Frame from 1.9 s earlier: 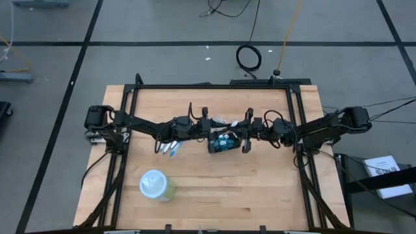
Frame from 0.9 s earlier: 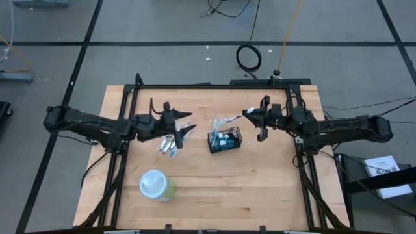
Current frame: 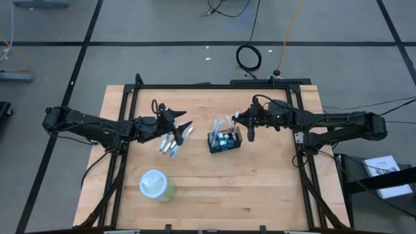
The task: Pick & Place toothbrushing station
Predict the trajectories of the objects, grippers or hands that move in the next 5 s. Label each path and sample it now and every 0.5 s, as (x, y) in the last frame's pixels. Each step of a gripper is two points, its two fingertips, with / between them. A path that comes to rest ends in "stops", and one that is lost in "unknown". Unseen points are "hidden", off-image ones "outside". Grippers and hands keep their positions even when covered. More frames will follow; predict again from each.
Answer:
robot's left gripper: (187, 112)/(192, 121) (186, 111)/(192, 120) (186, 111)/(192, 120) (186, 111)/(192, 120) (186, 111)/(192, 120) (186, 111)/(192, 120) (186, 111)/(192, 120) (187, 111)/(192, 120) (186, 111)/(192, 120) (186, 112)/(192, 121) (173, 119)/(180, 124)
robot's right gripper: (232, 117)/(232, 117) (233, 121)/(234, 121) (235, 124)/(235, 124) (235, 126)/(235, 126) (230, 127)/(230, 127) (231, 128)/(232, 124) (234, 125)/(236, 117) (233, 133)/(235, 125) (233, 130)/(236, 123) (238, 129)/(241, 122) (245, 125)/(248, 117)

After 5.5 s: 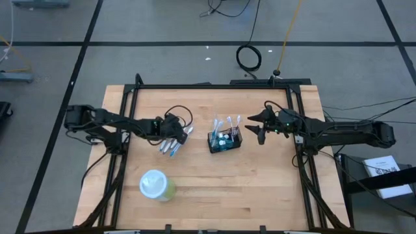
purple and white toothbrush: (176, 137) (177, 135) (178, 133) (182, 131) (191, 126) (203, 127) (213, 129) (214, 129) stops
white toothbrush: (172, 136) (174, 136) (178, 136) stops
robot's left gripper: (175, 125)/(183, 130) (174, 127)/(182, 131) (178, 130)/(179, 131) (187, 125)/(188, 125) (199, 113)/(199, 113) (213, 126)/(213, 126) (220, 129)/(220, 130) stops
robot's right gripper: (245, 125)/(247, 118) (245, 125)/(247, 118) (245, 125)/(247, 118) (245, 125)/(247, 118) (244, 124)/(247, 117) (239, 131)/(240, 122) (227, 137)/(227, 127) (215, 140)/(215, 130) (214, 140)/(214, 130) (215, 137)/(215, 127) (216, 135)/(216, 128)

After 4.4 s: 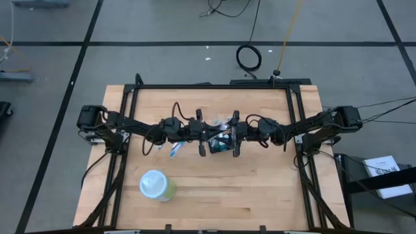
purple and white toothbrush: (216, 128) (216, 129) (220, 129) (224, 130) (229, 131) (234, 132) (238, 134) (236, 135) (234, 136) stops
robot's left gripper: (223, 129)/(223, 130) (223, 130)/(223, 130) (223, 130)/(223, 131) (222, 129)/(223, 135) (214, 124)/(215, 135) (211, 120)/(214, 130) (212, 120)/(215, 129) (211, 120)/(214, 130) (211, 120)/(214, 130) (211, 121)/(214, 130) (206, 128)/(209, 137)
robot's right gripper: (214, 137)/(215, 127) (215, 136)/(216, 128) (216, 132)/(216, 131) (217, 132)/(217, 131) (232, 130)/(232, 130) (244, 129)/(244, 128) (237, 133)/(238, 132) (234, 136)/(235, 135) (234, 136)/(235, 135) (235, 137)/(237, 129) (239, 132)/(240, 122)

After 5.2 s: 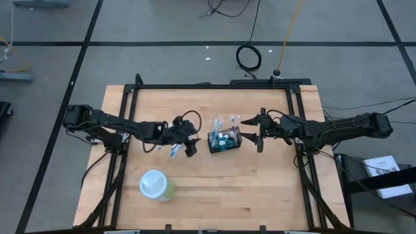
white toothbrush: (181, 136) (181, 136) (181, 136) (181, 135) (181, 133) (181, 127) (181, 121) (190, 117) (205, 121) (216, 126) (218, 127)
blue and white toothbrush: (182, 142) (182, 142) (182, 142) (185, 142) (186, 143) (187, 145) stops
robot's left gripper: (198, 131)/(201, 139) (183, 126)/(189, 132) (180, 131)/(187, 136) (183, 130)/(189, 136) (177, 132)/(183, 138) (178, 135)/(181, 138) (177, 127)/(177, 128) (185, 113)/(185, 113) (209, 126)/(209, 126) (218, 130)/(218, 131) (218, 130)/(218, 131)
robot's right gripper: (239, 132)/(241, 122) (240, 133)/(241, 123) (240, 133)/(241, 123) (240, 133)/(241, 123) (240, 133)/(241, 124) (240, 133)/(241, 124) (240, 133)/(241, 124) (240, 133)/(241, 124) (234, 131)/(235, 122) (229, 133)/(229, 122) (223, 132)/(223, 121)

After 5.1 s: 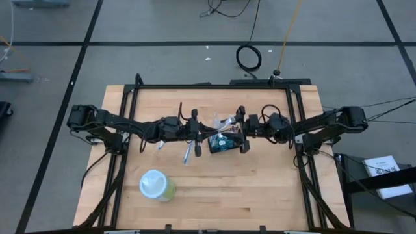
white toothbrush: (218, 127) (218, 127) (217, 127) (227, 126) (238, 126) (239, 129) (235, 133) (232, 135) (231, 136) stops
robot's left gripper: (218, 131)/(218, 131) (217, 129)/(218, 131) (217, 128)/(218, 131) (205, 120)/(208, 129) (189, 114)/(194, 121) (188, 114)/(192, 120) (188, 114)/(192, 120) (188, 114)/(192, 120) (187, 114)/(192, 120) (187, 114)/(191, 120) (175, 119)/(180, 124)
robot's right gripper: (222, 132)/(221, 121) (221, 129)/(221, 124) (221, 127)/(221, 126) (228, 123)/(228, 122) (245, 120)/(245, 120) (242, 125)/(242, 124) (234, 131)/(234, 130) (230, 133)/(230, 132) (228, 134)/(229, 133) (231, 133)/(232, 127) (242, 125)/(242, 116)

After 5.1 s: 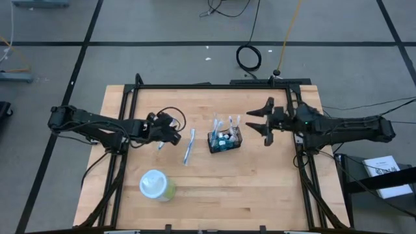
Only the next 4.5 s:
light blue toothbrush: (166, 134) (166, 134) (166, 134) (167, 133) (168, 133) (172, 131) (185, 124) (199, 129) (212, 133) (220, 136)
robot's left gripper: (172, 121)/(177, 125) (164, 132)/(169, 135) (163, 124)/(169, 127) (169, 125)/(174, 128) (170, 127)/(175, 129) (173, 130)/(173, 130) (190, 121)/(190, 121) (205, 136)/(205, 136) (217, 134)/(217, 134) (222, 136)/(222, 136)
robot's right gripper: (245, 122)/(246, 114) (251, 124)/(252, 115) (260, 124)/(261, 115) (266, 120)/(267, 111) stops

